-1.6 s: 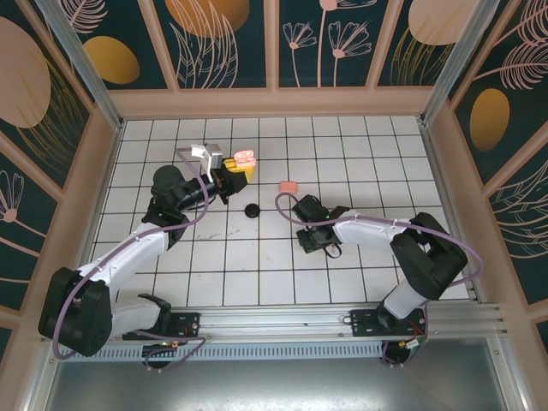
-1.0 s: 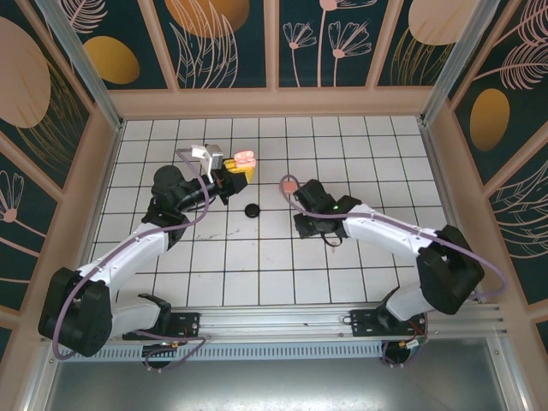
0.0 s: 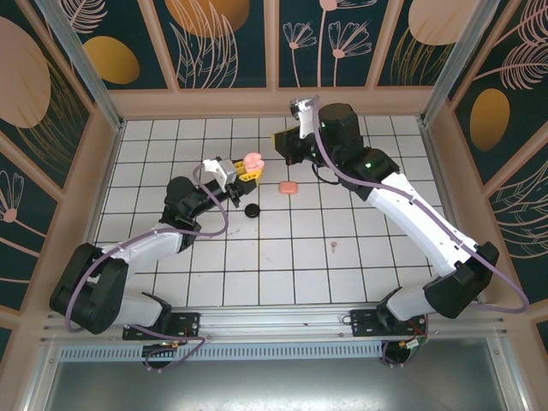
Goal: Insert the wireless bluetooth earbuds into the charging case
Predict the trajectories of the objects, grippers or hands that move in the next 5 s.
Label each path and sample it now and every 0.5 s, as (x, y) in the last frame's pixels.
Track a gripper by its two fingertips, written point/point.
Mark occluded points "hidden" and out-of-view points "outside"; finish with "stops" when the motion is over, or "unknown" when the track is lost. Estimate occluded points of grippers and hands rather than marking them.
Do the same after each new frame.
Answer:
round pink charging case: (253, 163) (256, 160) (258, 156) (259, 156) (260, 156) (261, 156) (261, 156) (263, 157) (263, 156) (261, 154) (258, 153)
robot's left gripper: (257, 165)/(260, 170) (263, 159)/(266, 164) (264, 157)/(267, 162) (264, 157)/(267, 162) (266, 159)/(269, 164) (266, 158)/(269, 164) (267, 160)/(270, 165) (268, 162)/(271, 167) (267, 158)/(271, 163) (264, 155)/(268, 161) (262, 155)/(266, 161)
robot's right gripper: (275, 136)/(278, 135) (265, 147)/(267, 146) (257, 151)/(259, 149) (256, 153)/(258, 152) (256, 150)/(258, 149) (259, 151)/(260, 150) (259, 150)/(261, 150) (261, 157)/(262, 156) (259, 154)/(274, 146) (307, 155)/(324, 157) (324, 225)/(341, 229)

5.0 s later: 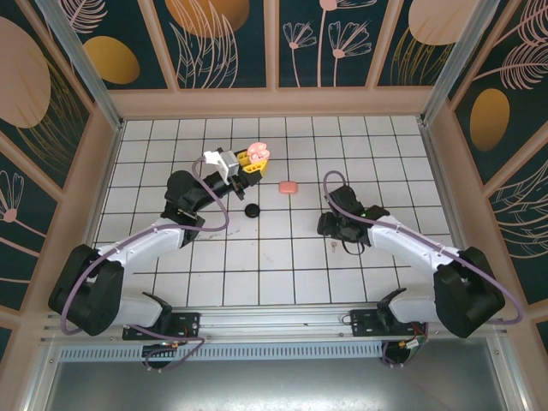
robot's left gripper: (262, 155)/(266, 161) (262, 156)/(266, 161) (262, 159)/(266, 164) (263, 163)/(266, 168) (263, 163)/(266, 169) (262, 164)/(265, 169) (262, 164)/(265, 169) (262, 164)/(265, 169) (262, 164)/(265, 170) (266, 167)/(269, 172) (271, 156)/(274, 161)
robot's right gripper: (325, 226)/(341, 230) (326, 229)/(339, 232) (325, 238)/(337, 240) (328, 241)/(338, 243) (329, 242)/(336, 243) (329, 242)/(334, 242) (328, 242)/(335, 243) (329, 242)/(333, 243) (324, 230)/(327, 231) (304, 152)/(307, 153) (286, 126)/(289, 126)

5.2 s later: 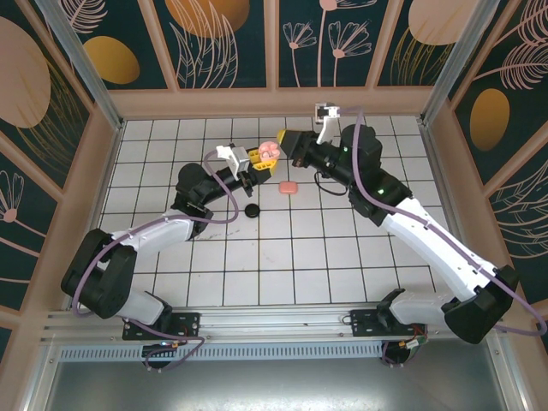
round pink charging case: (269, 152) (269, 152) (269, 152) (271, 154) (273, 154) (272, 153) (271, 157) (272, 169) (274, 177) (276, 179) (278, 181)
pink earbud: (265, 154) (265, 154) (266, 155) (268, 157) (269, 158) (268, 157) (268, 160) (269, 171) (270, 179) hidden hidden
robot's left gripper: (273, 154)/(276, 160) (273, 154)/(276, 159) (273, 154)/(276, 160) (275, 157)/(278, 163) (276, 157)/(279, 162) (276, 157)/(279, 162) (276, 156)/(279, 161) (274, 172)/(277, 177) (275, 180)/(277, 185) (279, 186)/(281, 191) (277, 181)/(280, 185)
robot's right gripper: (280, 133)/(283, 133) (275, 139)/(277, 139) (271, 141)/(273, 140) (274, 145)/(276, 145) (274, 149)/(276, 149) (271, 149)/(284, 149) (277, 133)/(296, 134) (279, 137)/(292, 139) (272, 157)/(277, 157) (288, 177)/(291, 177) (324, 195)/(329, 198)

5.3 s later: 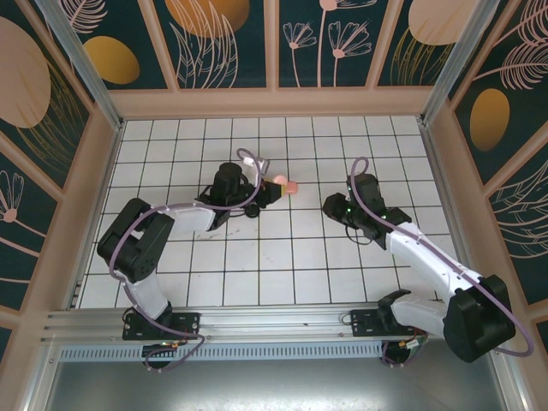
round pink charging case: (280, 182) (282, 188) (279, 194) hidden hidden (279, 198) stops
robot's left gripper: (281, 186)/(284, 187) (284, 192)/(287, 192) (282, 197)/(286, 196) (274, 197)/(283, 196) (268, 194)/(292, 192) (264, 180)/(290, 179) (251, 148)/(279, 150) (208, 143)/(242, 149) (167, 164)/(203, 164) (153, 185)/(187, 185) (155, 190)/(187, 190)
robot's right gripper: (327, 204)/(332, 207) (328, 205)/(334, 207) (327, 201)/(335, 205) (326, 197)/(338, 202) (326, 194)/(340, 201) (325, 192)/(343, 200) (330, 185)/(349, 193) (344, 171)/(369, 181) (375, 158)/(405, 171) (387, 168)/(418, 180) (379, 177)/(409, 185)

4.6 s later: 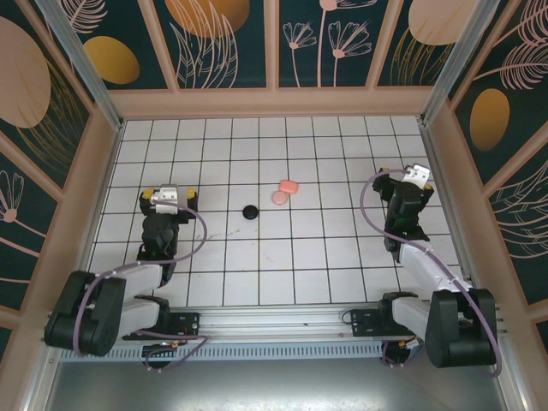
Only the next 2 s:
robot's right gripper: (389, 170)/(419, 182) (375, 179)/(405, 185) (369, 186)/(399, 190) stops

